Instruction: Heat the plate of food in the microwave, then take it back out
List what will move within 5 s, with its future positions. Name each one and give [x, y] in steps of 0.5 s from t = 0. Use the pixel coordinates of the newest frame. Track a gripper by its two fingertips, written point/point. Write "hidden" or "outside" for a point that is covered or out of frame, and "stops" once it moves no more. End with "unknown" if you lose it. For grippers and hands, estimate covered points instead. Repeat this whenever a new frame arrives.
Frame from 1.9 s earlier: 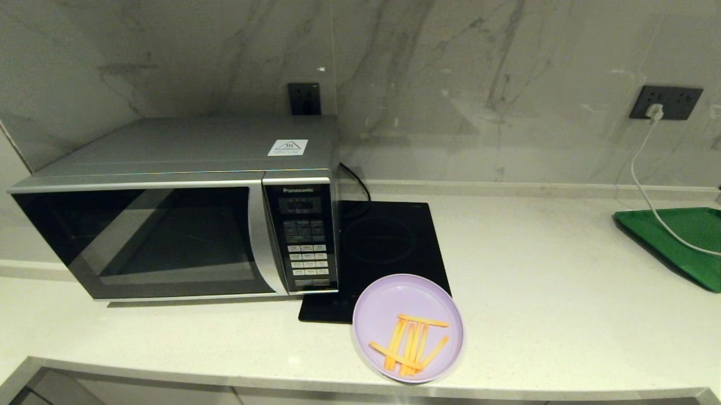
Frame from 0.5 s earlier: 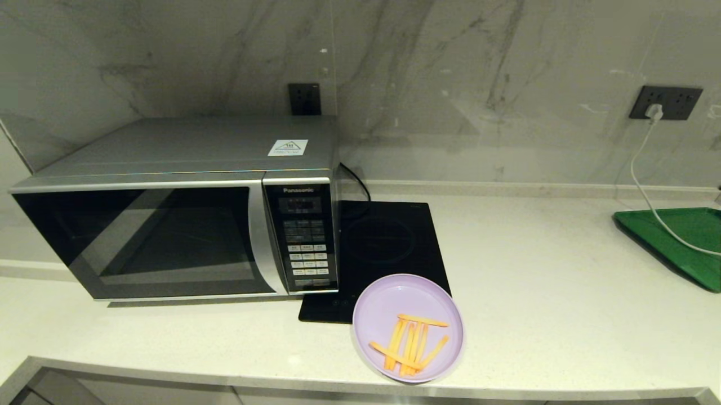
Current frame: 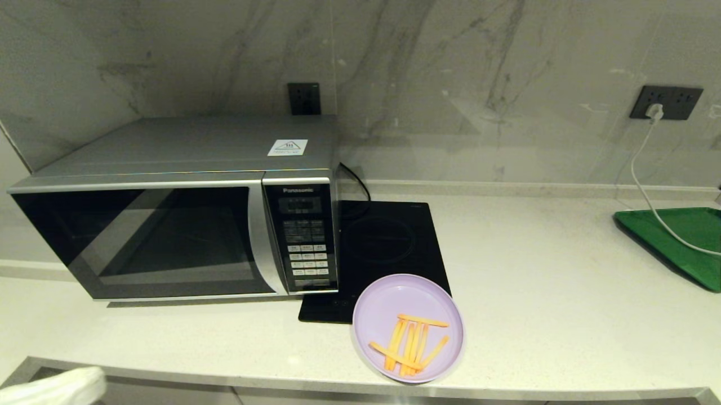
robot's left gripper: [125, 355]/[125, 356] [223, 253]/[224, 253] [198, 265]/[198, 265] [209, 268]/[211, 274] [224, 277]/[231, 305] [235, 274]/[245, 307] [248, 264]/[257, 299] [255, 255]/[264, 288] [260, 246]/[268, 280] [266, 255]/[271, 291] [268, 260]/[271, 298]

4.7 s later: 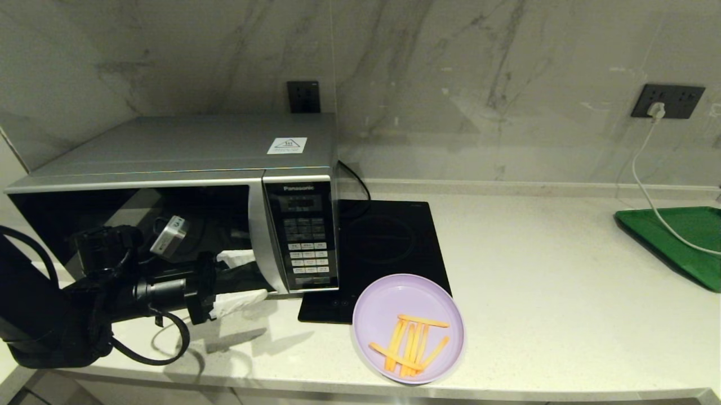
robot's left gripper: [266, 258]/[270, 295] [270, 261]/[272, 299] [272, 262]/[275, 299] [276, 266]/[279, 302] [270, 271]/[272, 311] [259, 271]/[262, 311] [218, 286]/[227, 330] [126, 235]/[165, 251] outside/[61, 94] outside outside

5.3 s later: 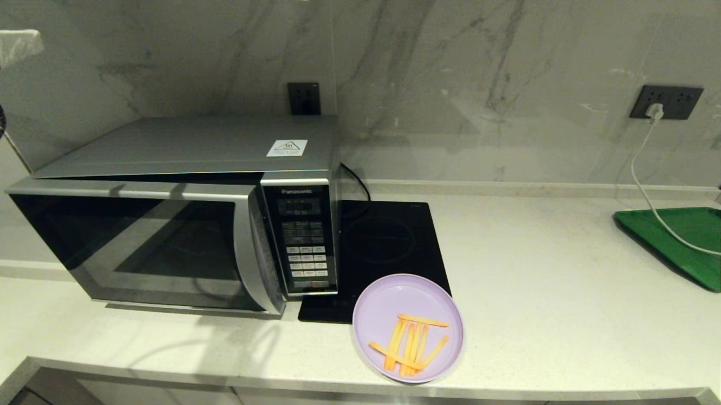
robot's left gripper: outside/[37, 34] [70, 84]/[73, 84] [172, 127]/[174, 127] [213, 146]/[215, 146] [235, 164]/[237, 164] [234, 175]/[236, 175] [226, 177]/[228, 177] [208, 184]/[210, 184] [173, 185]/[175, 185] [190, 158]/[192, 158] [220, 169]/[222, 169]

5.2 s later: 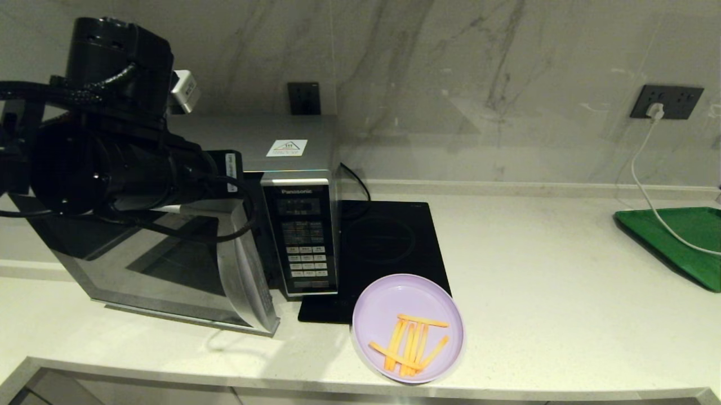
microwave door: [150, 256] [150, 256] [135, 273] [119, 291] [104, 309] [100, 310] [96, 312] [92, 313] [83, 315] [73, 316] [62, 314]
robot's left gripper: [224, 174]/[226, 174] [222, 187]/[224, 187] [205, 195]/[206, 195] [159, 217]/[161, 217] [59, 225]/[62, 224] [18, 207]/[21, 207] [111, 223]/[114, 222] [131, 239]/[133, 238] [104, 235]/[106, 233] [71, 260]/[73, 258] [17, 255]/[20, 254]

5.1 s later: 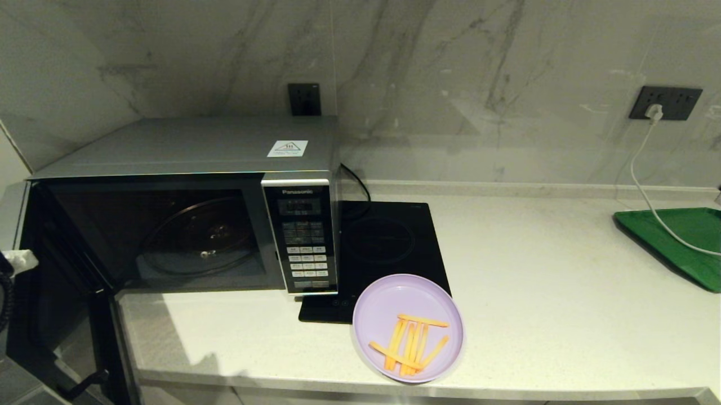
microwave door: [61, 314] [57, 312] [57, 312] [45, 310] [37, 307] [29, 303] [21, 299] stops
robot's left gripper: [6, 255]/[9, 254] outside [36, 286]/[39, 284] outside outside outside outside [43, 392]/[45, 392] outside [257, 347]/[278, 350] [319, 329]/[368, 328]

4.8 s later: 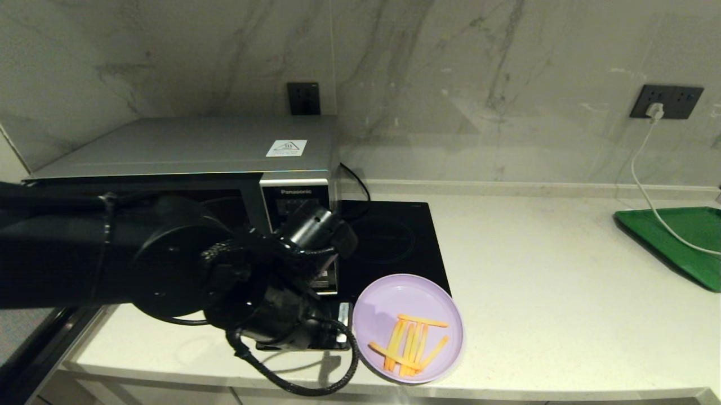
robot's left gripper: [311, 332]/[353, 331] [318, 331]/[372, 326] [306, 331]/[362, 320] [313, 342]/[370, 332] [317, 341]/[374, 331] [313, 336]/[368, 326] [314, 339]/[369, 330] [332, 340]/[352, 337] [339, 340]/[346, 339] [346, 339]/[349, 339] [346, 334]/[348, 333]

